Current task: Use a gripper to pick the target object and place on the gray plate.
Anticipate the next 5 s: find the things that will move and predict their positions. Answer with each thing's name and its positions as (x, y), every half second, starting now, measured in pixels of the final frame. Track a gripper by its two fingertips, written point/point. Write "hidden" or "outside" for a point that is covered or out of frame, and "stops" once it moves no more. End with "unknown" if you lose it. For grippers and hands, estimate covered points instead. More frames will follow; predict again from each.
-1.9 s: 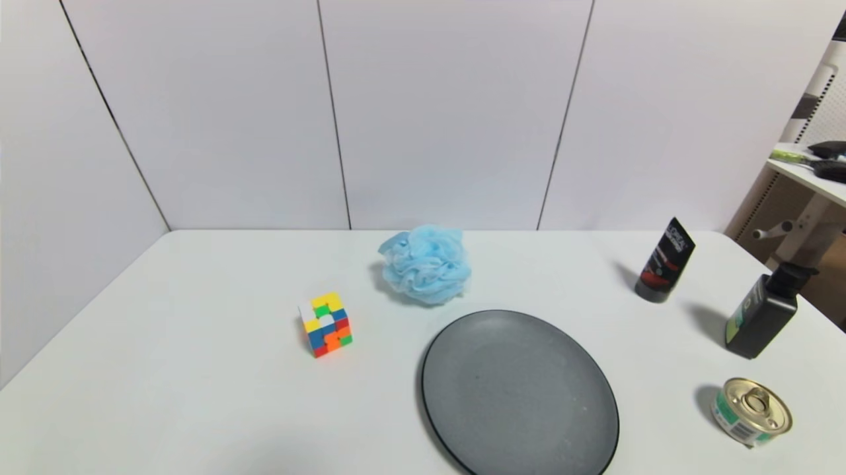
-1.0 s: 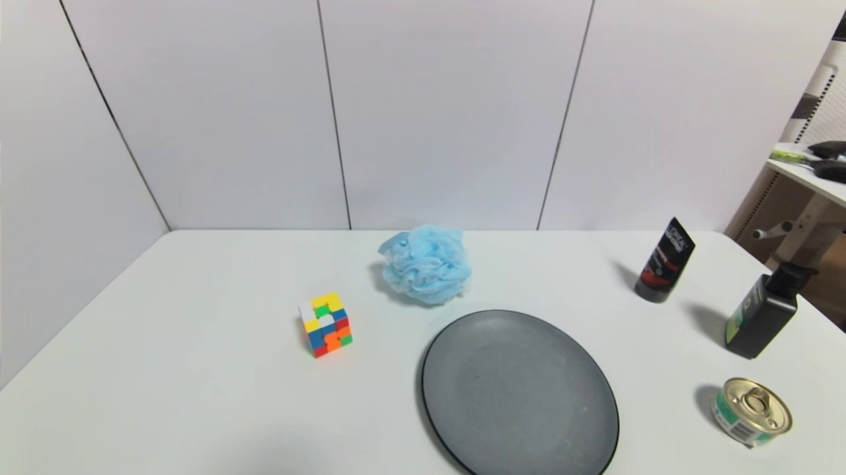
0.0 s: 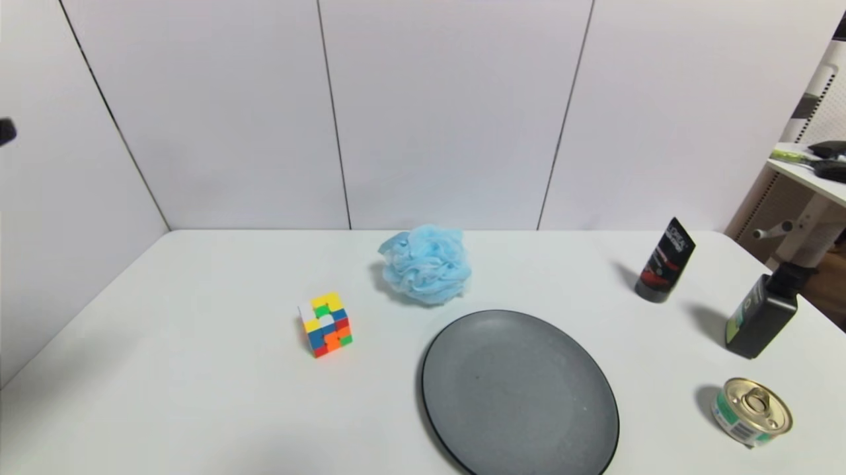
blue bath pouf: (426, 264) (426, 264) (426, 264) (426, 264) (426, 264) (429, 265) (434, 264) (437, 264) (439, 262) (441, 256) (435, 206)
robot's left gripper: outside (148, 27)/(208, 35) (330, 92)/(356, 108) (383, 163)/(406, 190) (401, 201)/(424, 230) (417, 229)/(439, 258) (421, 247)/(442, 275) (423, 251)/(444, 280) (424, 250)/(444, 278) (427, 252)/(437, 265) (416, 215)/(422, 223)

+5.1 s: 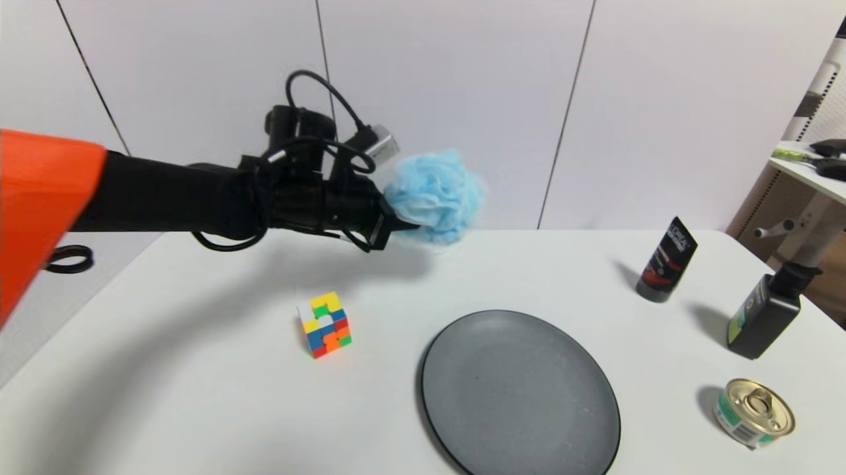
blue bath pouf: (434, 198) (482, 244) (507, 328) (514, 365) (516, 366) (514, 370) stops
robot's left gripper: (414, 205)/(420, 213) (450, 242)/(456, 253) (474, 329)/(479, 342) (479, 348)/(490, 375) (489, 320)/(513, 372) (478, 283)/(514, 344) (333, 171)/(382, 220) (47, 191)/(126, 232) outside outside outside

